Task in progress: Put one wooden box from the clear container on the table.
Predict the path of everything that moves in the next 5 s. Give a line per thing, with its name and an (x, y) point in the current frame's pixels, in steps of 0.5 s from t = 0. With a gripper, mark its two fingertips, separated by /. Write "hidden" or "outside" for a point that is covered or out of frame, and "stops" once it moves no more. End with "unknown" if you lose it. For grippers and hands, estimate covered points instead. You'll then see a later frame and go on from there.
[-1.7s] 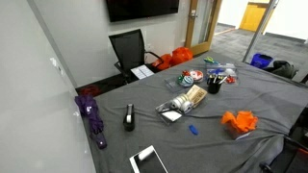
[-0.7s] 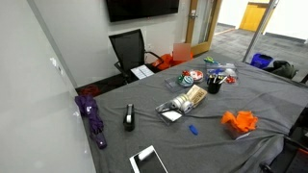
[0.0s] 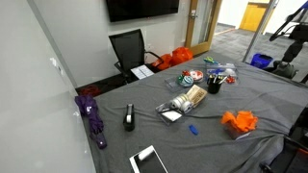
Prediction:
gripper: (282, 66)/(280, 70) (259, 73)/(255, 75) (245, 72)/(240, 72) (241, 73)/(236, 73) (225, 81)/(218, 80) (217, 83)/(210, 83) (213, 86)/(206, 86) (210, 89)/(203, 89) (208, 91)/(201, 91) (205, 93)/(199, 93) (202, 92)/(200, 92)

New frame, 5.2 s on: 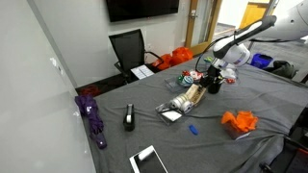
wooden box with black lettering: (198, 95) (198, 94) (201, 90) (212, 87) (218, 92) (225, 96) (229, 99) (229, 100) stops
gripper: (202, 91)/(200, 90) (203, 89)/(201, 89) (205, 85)/(203, 84) (217, 81)/(216, 80) (227, 85)/(226, 84) (230, 90)/(229, 90) (234, 93)/(233, 92) (234, 94)/(232, 94) (233, 95)/(232, 95) (235, 94)/(232, 95) (238, 93)/(234, 94)

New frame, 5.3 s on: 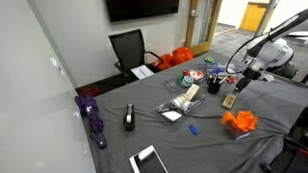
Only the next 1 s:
gripper: (238, 92)/(235, 93) (238, 88)/(234, 91) (240, 83)/(236, 88)

